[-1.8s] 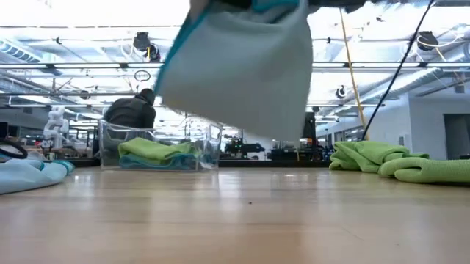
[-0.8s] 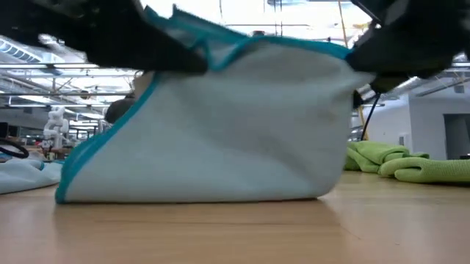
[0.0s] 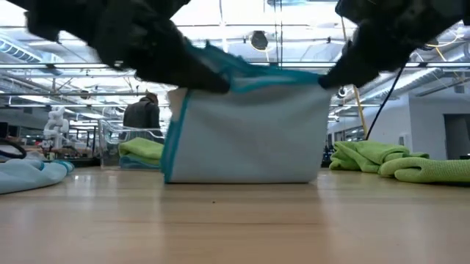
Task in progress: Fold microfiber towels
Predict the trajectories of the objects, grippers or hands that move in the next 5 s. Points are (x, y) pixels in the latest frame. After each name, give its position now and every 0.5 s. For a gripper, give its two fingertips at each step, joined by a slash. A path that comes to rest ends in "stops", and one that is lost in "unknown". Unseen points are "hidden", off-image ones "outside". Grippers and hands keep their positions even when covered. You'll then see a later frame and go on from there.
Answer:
light blue towel with teal trim: (245, 125) (211, 132) (188, 146) (172, 159) (176, 161) (176, 164) (176, 168) (176, 169) (176, 169) (172, 169) (171, 168)
robot's left gripper: (228, 88)/(227, 88) (164, 110)/(163, 110) (139, 138)/(136, 138) (156, 153)/(155, 154) (163, 151)/(164, 152) (164, 123)/(171, 126) (160, 103)/(163, 101) (158, 126)/(163, 124) (150, 140)/(150, 139) (138, 136)/(138, 136) (137, 138)/(137, 138)
robot's right gripper: (322, 86)/(321, 87) (315, 86)/(314, 88) (252, 97)/(252, 98) (248, 132)/(248, 134) (249, 138)/(251, 141) (249, 116)/(252, 123) (284, 157)/(280, 156) (280, 161)/(276, 159) (277, 161)/(277, 161) (274, 153)/(272, 154) (277, 163)/(272, 162)

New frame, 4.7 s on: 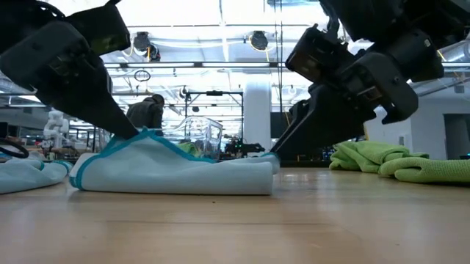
robot's left gripper: (137, 138)/(137, 138) (137, 139)/(137, 139) (133, 127)/(133, 127) (135, 138)/(136, 138) (149, 103)/(153, 97) (180, 103)/(181, 102) (166, 167)/(167, 171) (163, 138)/(164, 139) (172, 69)/(169, 67) (199, 139)/(192, 168) (176, 173)/(169, 195)
robot's right gripper: (278, 157)/(273, 158) (271, 167)/(270, 167) (261, 139)/(261, 139) (262, 151)/(262, 151) (260, 130)/(262, 133) (232, 107)/(233, 112) (221, 180)/(221, 180) (218, 143)/(218, 143) (282, 147)/(282, 147) (324, 175)/(324, 175) (322, 173)/(322, 173)

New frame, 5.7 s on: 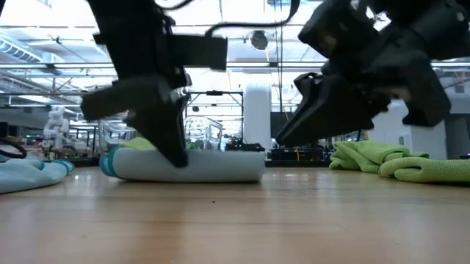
light blue towel with teal trim: (182, 164) (183, 163) (184, 163) (184, 163) (182, 167) (182, 168) (181, 168) (175, 160) (171, 123) (167, 85) (165, 70)
robot's left gripper: (182, 164)/(181, 164) (184, 158)/(183, 159) (185, 157)/(184, 158) (185, 156)/(185, 157) (198, 121)/(194, 135) (204, 147)/(203, 175) (195, 165)/(193, 184) (172, 161)/(171, 163) (157, 108)/(157, 108) (160, 46)/(160, 47) (184, 70)/(184, 70)
robot's right gripper: (284, 145)/(281, 143) (276, 123)/(268, 117) (230, 178)/(228, 161) (227, 178)/(228, 174) (226, 178)/(226, 177) (224, 178)/(224, 177) (222, 176)/(222, 175) (220, 173)/(222, 170) (243, 141)/(246, 137) (300, 111)/(296, 112) (303, 103)/(299, 105)

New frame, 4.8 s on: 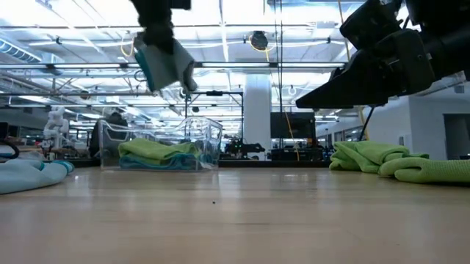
light blue towel with teal trim: (164, 63) (166, 80) (167, 97) (169, 114) (168, 114) (167, 114) (166, 121) (164, 125) (168, 119) (172, 126) (173, 129)
robot's left gripper: (172, 51)/(172, 52) (176, 88)/(176, 88) (175, 94)/(175, 95) (174, 99)/(174, 100) (174, 101)/(174, 102) (173, 98)/(173, 99) (162, 111)/(162, 114) (146, 127)/(145, 131) (158, 112)/(158, 113) (152, 128)/(151, 129) (148, 131)/(147, 132)
robot's right gripper: (303, 103)/(299, 105) (279, 70)/(282, 75) (231, 64)/(237, 68) (189, 94)/(199, 96) (185, 106)/(196, 108) (189, 110)/(190, 110) (191, 110)/(192, 110) (194, 111)/(194, 111) (202, 105)/(202, 105) (201, 112)/(201, 112) (200, 116)/(200, 115)

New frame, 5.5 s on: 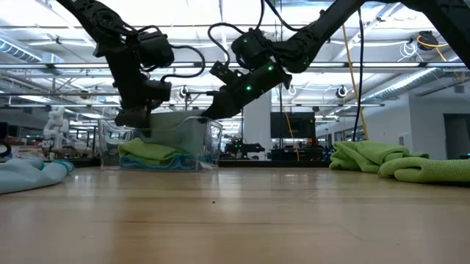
light blue towel with teal trim: (175, 133) (175, 141) (166, 154) stops
robot's left gripper: (146, 135)/(145, 136) (135, 139)/(135, 140) (132, 133)/(131, 134) (161, 134)/(160, 134) (160, 147)/(160, 148) (163, 118)/(164, 118) (172, 104)/(172, 104) (167, 90)/(167, 90) (180, 64)/(179, 62) (198, 63)/(198, 61) (194, 59)/(193, 57)
robot's right gripper: (200, 119)/(200, 119) (198, 119)/(200, 118) (199, 119)/(201, 118) (234, 103)/(234, 105) (274, 110)/(275, 111) (285, 122)/(286, 122) (286, 122)/(287, 124) (291, 122)/(292, 125) (369, 146)/(368, 144) (393, 147)/(392, 141) (393, 153)/(395, 148)

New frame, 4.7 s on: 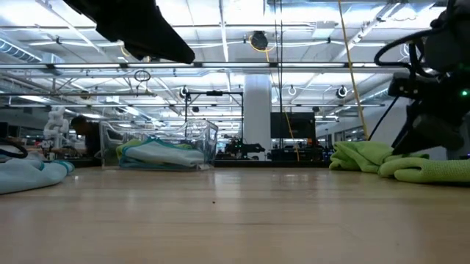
green microfiber towel: (375, 157) (372, 157) (343, 141) (335, 127) (331, 120) (317, 123) (294, 131) (272, 141) (268, 156) (266, 168) (266, 168)
robot's left gripper: (195, 61)/(194, 58) (194, 59)/(194, 57) (198, 61)/(198, 59) (245, 55)/(251, 52) (263, 33)/(273, 14) (274, 63)/(282, 53) (245, 70)/(246, 70) (212, 101)/(211, 99) (208, 91)/(200, 82) (226, 71)/(223, 61) (259, 105)/(263, 105)
robot's right gripper: (393, 150)/(394, 143) (392, 156)/(393, 156) (336, 93)/(336, 94) (332, 10)/(332, 10) (324, 12)/(323, 12) (289, 19)/(288, 20) (316, 49)/(308, 59) (357, 104)/(347, 110) (366, 139)/(358, 139) (369, 147)/(361, 143) (370, 147)/(361, 143)

